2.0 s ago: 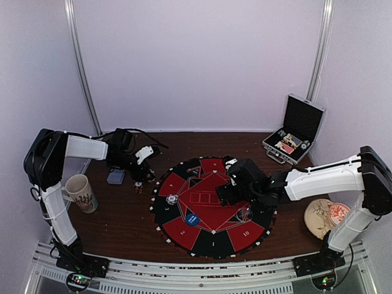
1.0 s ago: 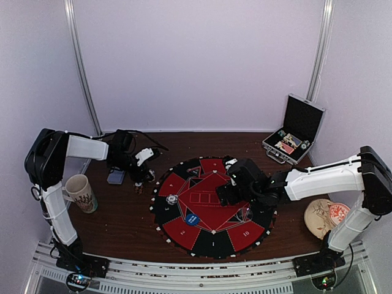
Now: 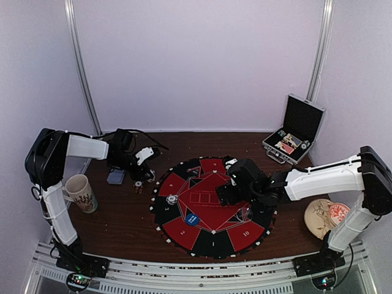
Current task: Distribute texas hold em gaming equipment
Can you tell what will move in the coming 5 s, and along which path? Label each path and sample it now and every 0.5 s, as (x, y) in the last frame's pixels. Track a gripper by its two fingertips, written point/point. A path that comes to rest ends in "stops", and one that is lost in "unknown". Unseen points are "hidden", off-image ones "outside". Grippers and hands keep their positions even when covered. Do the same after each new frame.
blue-white poker chip stack: (151, 175) (152, 168) (178, 166) (205, 174) (215, 181) (217, 184) (218, 184) (218, 184) hidden hidden hidden
left gripper: (149, 178)/(152, 172) (151, 173)/(154, 165) (175, 170)/(180, 163) (203, 179)/(207, 171) (213, 185)/(217, 178) (215, 188)/(220, 181) (214, 184)/(220, 176) (208, 169)/(217, 162) (170, 171)/(180, 162) (142, 175)/(152, 166) (143, 181)/(154, 172)
right gripper: (222, 205)/(216, 189) (224, 204)/(218, 189) (236, 193)/(232, 179) (245, 185)/(241, 171) (247, 183)/(243, 170) (247, 184)/(243, 170) (245, 183)/(241, 169) (237, 178)/(234, 164) (219, 186)/(215, 172) (206, 191)/(200, 178) (209, 192)/(203, 179)

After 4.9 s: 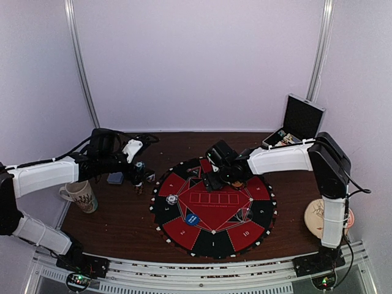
right gripper: (208, 191)/(202, 178) (210, 195)/(205, 181) (212, 194)/(206, 181) (214, 193)/(208, 181) (215, 192)/(210, 181) (217, 190)/(212, 178) (219, 181)/(214, 169) (220, 182)/(215, 169) (218, 187)/(212, 176) (218, 190)/(213, 179) (217, 190)/(212, 179)

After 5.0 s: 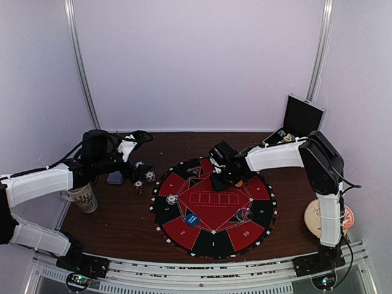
left gripper: (141, 177)/(153, 166) (141, 177)/(153, 166) (141, 177)/(153, 166) (141, 177)/(153, 166) (141, 177)/(153, 166) (141, 177)/(153, 166) (141, 177)/(153, 166) (141, 177)/(153, 166) (141, 177)/(153, 166) (140, 176)/(151, 165) (134, 172)/(146, 161)
right gripper: (217, 190)/(212, 179) (216, 190)/(212, 179) (216, 189)/(212, 179) (216, 189)/(212, 179) (221, 181)/(217, 172) (230, 173)/(226, 164) (230, 174)/(227, 165) (229, 175)/(225, 165) (228, 175)/(223, 163) (227, 160)/(223, 146) (233, 167)/(230, 152)

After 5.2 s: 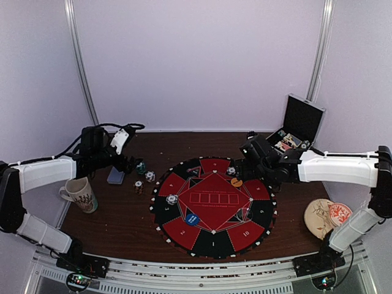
left gripper: (130, 171)/(143, 160) (136, 177)/(148, 168) (141, 182)/(152, 174) (143, 184)/(154, 176) (145, 185)/(156, 178) (146, 184)/(156, 177) (146, 184)/(156, 177) (146, 185)/(156, 179) (147, 185)/(155, 178) (147, 183)/(155, 177) (148, 182)/(153, 175)
right gripper: (238, 179)/(235, 164) (234, 183)/(231, 168) (231, 185)/(227, 171) stops

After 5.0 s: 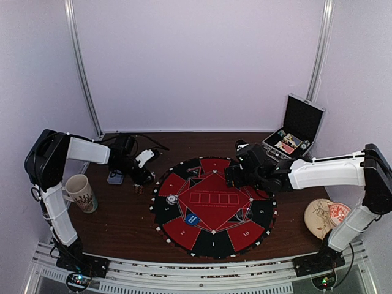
blue-white poker chip stack: (150, 176) (150, 176) (151, 172) (173, 170) (227, 188) (254, 203) (261, 203) (258, 202) stops
left gripper: (148, 182)/(153, 175) (148, 181)/(153, 174) (150, 177)/(154, 170) (171, 174)/(174, 166) (225, 192)/(229, 184) (253, 207)/(256, 199) (259, 208)/(263, 200) (256, 207)/(259, 198) (254, 206)/(258, 198) (252, 207)/(258, 195) (240, 199)/(244, 186)
right gripper: (228, 186)/(225, 171) (228, 186)/(225, 171) (229, 185)/(226, 170) (241, 174)/(239, 159) (267, 158)/(268, 142) (276, 154)/(279, 137) stops

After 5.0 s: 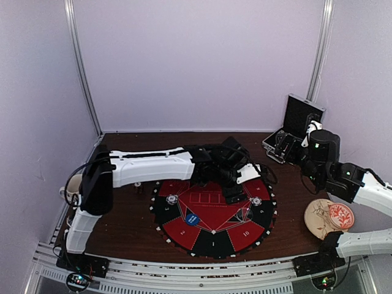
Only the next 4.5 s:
green poker chip stack: hidden hidden hidden (140, 165) (140, 165) (140, 165) (140, 165) (140, 165) (140, 162) (140, 155)
left gripper: (243, 200)/(246, 187) (207, 189)/(213, 178) (172, 178)/(180, 169) (137, 167)/(146, 160) (137, 170)/(146, 164) (138, 172)/(145, 165) (138, 171)/(144, 165) (137, 169)/(142, 162) (137, 165)/(142, 158) (137, 159)/(142, 152)
right gripper: (276, 154)/(280, 137) (272, 157)/(274, 140) (268, 160)/(269, 143) (263, 162)/(263, 146) stops

